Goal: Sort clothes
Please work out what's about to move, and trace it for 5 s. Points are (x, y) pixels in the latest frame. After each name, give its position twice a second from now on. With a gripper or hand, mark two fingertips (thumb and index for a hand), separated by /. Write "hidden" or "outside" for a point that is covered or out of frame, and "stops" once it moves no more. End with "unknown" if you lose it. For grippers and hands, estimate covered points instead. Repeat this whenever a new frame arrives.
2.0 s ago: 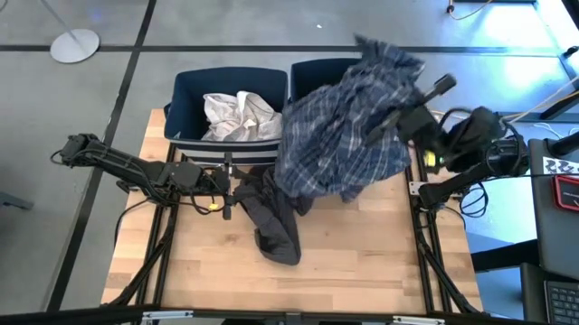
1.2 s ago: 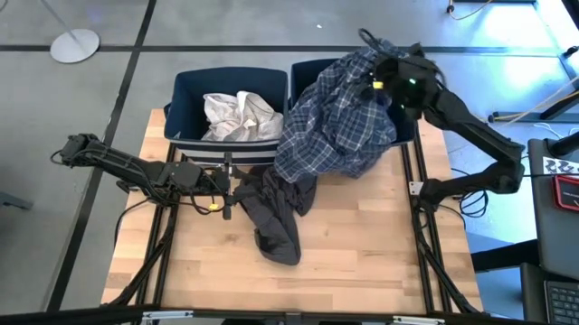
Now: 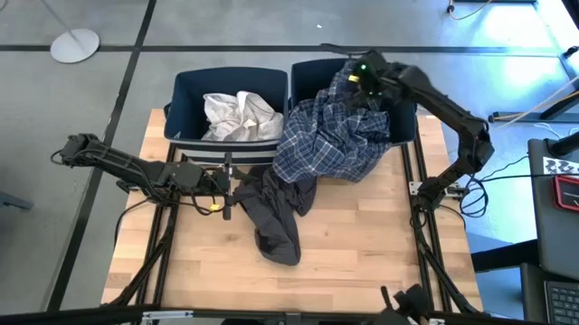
blue plaid shirt: (333, 129) (333, 128) (333, 128) (333, 128) (333, 128) (333, 128) (333, 127) (334, 126) (334, 125) (338, 120) (341, 115)
robot's right gripper: (354, 93)/(367, 85) (353, 114)/(365, 103) (361, 167)/(371, 152) (376, 186)/(385, 173) (373, 196)/(382, 184) (366, 175)/(377, 165) (360, 172)/(371, 162) (357, 167)/(358, 167) (356, 136)/(357, 136) (369, 95)/(370, 95) (361, 104)/(362, 103)

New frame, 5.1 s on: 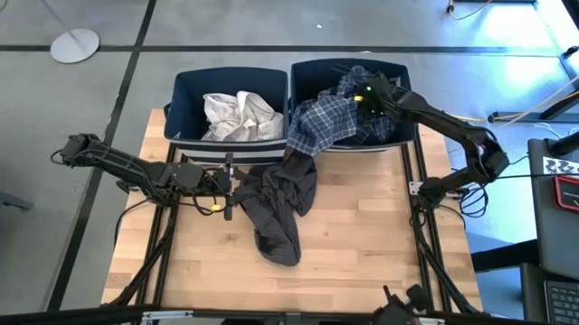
robot's right gripper: (361, 105)/(363, 104) (369, 105)/(377, 99) (367, 91)/(376, 86) (376, 88)/(386, 82) (359, 102)/(367, 94) (331, 116)/(336, 108) (319, 121)/(324, 113) (333, 107)/(341, 100) (335, 126)/(342, 120) (334, 114)/(342, 108) (332, 116)/(339, 107)

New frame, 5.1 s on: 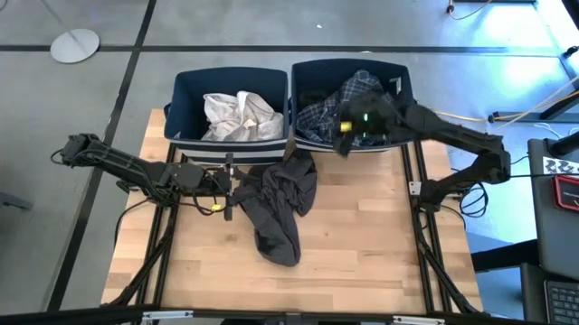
dark gray garment: (275, 206) (275, 206) (276, 206) (278, 206) (281, 206) (283, 205) (285, 205) (288, 205) (297, 209) (301, 206) (296, 185)
robot's left gripper: (260, 181)/(261, 193) (260, 181)/(260, 194) (253, 188)/(254, 199) (253, 194)/(254, 204) (258, 197)/(260, 208) (273, 205)/(274, 215) (277, 207)/(278, 217) (275, 209)/(275, 220) (264, 210)/(264, 221) (261, 206)/(262, 218) (261, 206)/(262, 218)
robot's right gripper: (330, 130)/(336, 120) (310, 195)/(311, 183) (301, 207)/(302, 196) (292, 204)/(295, 189) (283, 206)/(289, 186) (281, 209)/(287, 191) (283, 206)/(286, 196) (289, 201)/(289, 199) (297, 202)/(297, 200) (306, 189)/(307, 186) (306, 165)/(307, 161)

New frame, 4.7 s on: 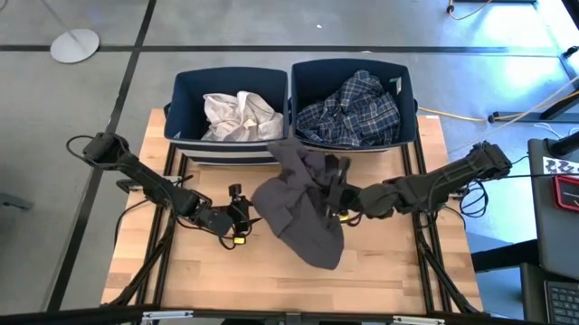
dark gray garment: (301, 203) (291, 166) (265, 135) (248, 123) (245, 117) (248, 119) (258, 91) (268, 63) (315, 72) (341, 92) (337, 102)
human hand: outside outside outside outside (270, 323)/(274, 315) (275, 321)/(281, 311) outside outside outside (368, 312)/(372, 296) (368, 314)/(373, 299)
robot's right gripper: (305, 182)/(306, 180) (307, 140)/(308, 136) (282, 101)/(283, 97) (245, 81)/(246, 77) (250, 86)/(251, 83) (259, 96)/(261, 93) (262, 89)/(264, 87) (273, 50)/(276, 48) (337, 17)/(340, 15) (342, 72)/(344, 70) (334, 108)/(336, 107)

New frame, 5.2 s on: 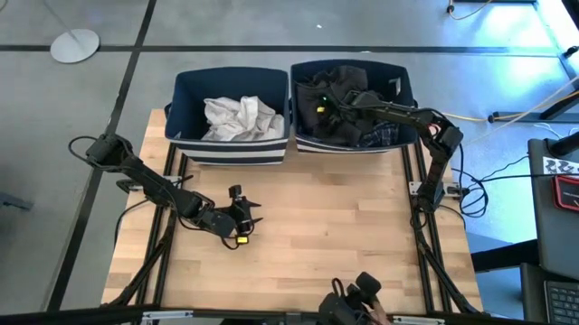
human hand: (367, 315)/(374, 302) (382, 322)/(389, 311) (377, 317)/(385, 302) outside outside outside outside outside outside outside outside
robot's left gripper: (261, 206)/(263, 218) (261, 206)/(263, 218) (261, 206)/(263, 217) (261, 204)/(263, 215) (263, 202)/(265, 213) (262, 199)/(263, 208) (262, 208)/(262, 208) (253, 198)/(253, 198) (239, 192)/(239, 192) (235, 186)/(235, 186) (230, 183)/(230, 184)
robot's right gripper: (336, 112)/(338, 110) (337, 106)/(346, 96) (331, 90)/(342, 80) (335, 101)/(345, 96) (335, 88)/(345, 80) (330, 167)/(332, 156) (344, 206)/(344, 203) (347, 208)/(347, 208) (358, 202)/(358, 202) (362, 199)/(362, 199) (363, 201)/(363, 201)

